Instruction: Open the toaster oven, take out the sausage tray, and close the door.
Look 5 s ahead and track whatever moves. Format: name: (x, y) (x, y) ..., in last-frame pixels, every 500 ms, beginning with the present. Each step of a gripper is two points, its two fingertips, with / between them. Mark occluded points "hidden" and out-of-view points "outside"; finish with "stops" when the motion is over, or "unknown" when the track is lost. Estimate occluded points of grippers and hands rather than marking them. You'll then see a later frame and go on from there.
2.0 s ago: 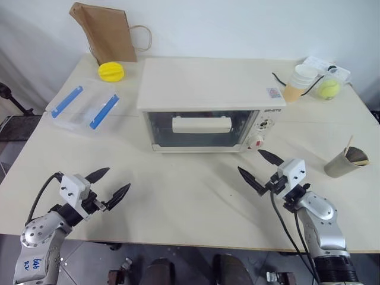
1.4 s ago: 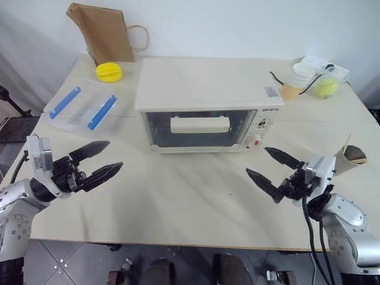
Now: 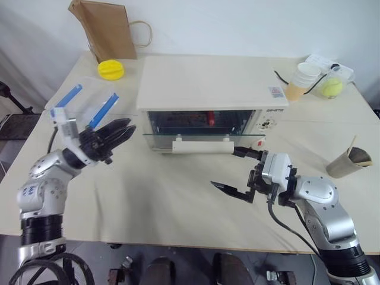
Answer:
glass oven door with white handle: (201, 143) (200, 154) (199, 167) (199, 175) (196, 176) (194, 176) (193, 175) (193, 175) (193, 174) (197, 174) (199, 173)
ribbed metal tray: (194, 112) (194, 112) (194, 111) (194, 111) (192, 112) (189, 111) (188, 115) (189, 125) (190, 135) (198, 145) (203, 149)
red sausage: (210, 111) (210, 111) (210, 111) (210, 110) (207, 110) (204, 110) (204, 114) (205, 124) (206, 134) (215, 143) (218, 147)
red sausage: hidden hidden hidden hidden hidden hidden hidden hidden (171, 123) (177, 133) (178, 137)
left gripper: (131, 119)/(136, 126) (151, 136)/(153, 139) (165, 154)/(166, 157) (166, 160)/(168, 166) (148, 148)/(157, 164) (142, 145)/(152, 163) (143, 139)/(153, 157) (145, 131)/(156, 149) (147, 123)/(158, 141) (149, 129)/(157, 148) (154, 135)/(158, 152)
right gripper: (210, 182)/(224, 148) (226, 181)/(243, 149) (246, 180)/(266, 151) (234, 164)/(253, 135) (201, 137)/(216, 116) (188, 123)/(196, 116) (185, 126)/(190, 123) (186, 140)/(187, 136) (186, 153)/(184, 148) (197, 165)/(195, 160) (203, 170)/(200, 164)

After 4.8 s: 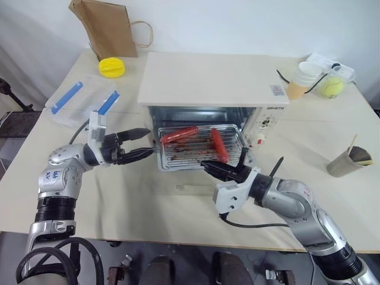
glass oven door with white handle: (199, 173) (198, 173) (198, 173) (198, 173) (196, 173) (195, 173) (196, 173) (197, 172) (198, 171) (200, 150) (201, 126)
ribbed metal tray: (203, 147) (202, 152) (201, 157) (200, 159) (196, 162) (174, 174) (141, 180) (107, 180) (80, 179) (85, 176) (102, 183)
red sausage: (219, 145) (217, 149) (216, 153) (215, 155) (214, 158) (193, 168) (158, 170) (123, 164) (95, 159) (101, 156) (121, 164)
red sausage: (179, 134) (177, 141) (174, 147) (174, 149) (174, 155) (154, 170) (121, 180) (88, 185) (63, 187) (67, 183) (83, 185)
left gripper: (151, 130)/(156, 149) (159, 143)/(161, 156) (168, 157)/(166, 164) (176, 164)/(173, 168) (177, 167)/(174, 171) (156, 178)/(154, 183) (126, 187)/(125, 192) (97, 192)/(98, 196) (75, 194)/(77, 198) (79, 189)/(80, 193) (91, 194)/(93, 198)
right gripper: (203, 168)/(200, 162) (203, 173)/(200, 168) (203, 179)/(199, 173) (203, 181)/(199, 176) (203, 184)/(203, 167) (223, 191)/(229, 163) (239, 192)/(245, 168) (243, 188)/(246, 175) (243, 183)/(244, 179) (240, 159)/(241, 156) (245, 156)/(249, 143)

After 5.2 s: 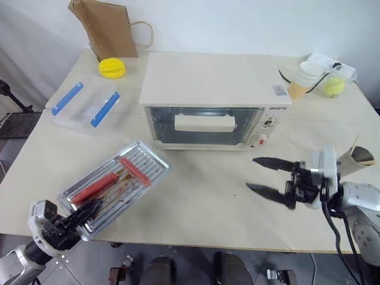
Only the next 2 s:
glass oven door with white handle: (202, 126) (202, 126) (211, 126) (217, 128) (204, 127)
ribbed metal tray: (115, 189) (179, 188) (207, 192) (216, 191) (206, 192)
red sausage: (135, 171) (195, 183) (229, 197) (236, 197) (238, 198)
red sausage: (94, 188) (156, 179) (190, 183) (201, 181) (192, 179)
left gripper: (100, 198)/(101, 202) (157, 192)/(155, 195) (185, 189)/(182, 192) (197, 186)/(194, 189) (184, 191)/(178, 192)
right gripper: (245, 183)/(252, 160) (265, 207)/(275, 174) (275, 220)/(292, 187) (274, 216)/(293, 183) (271, 217)/(288, 184)

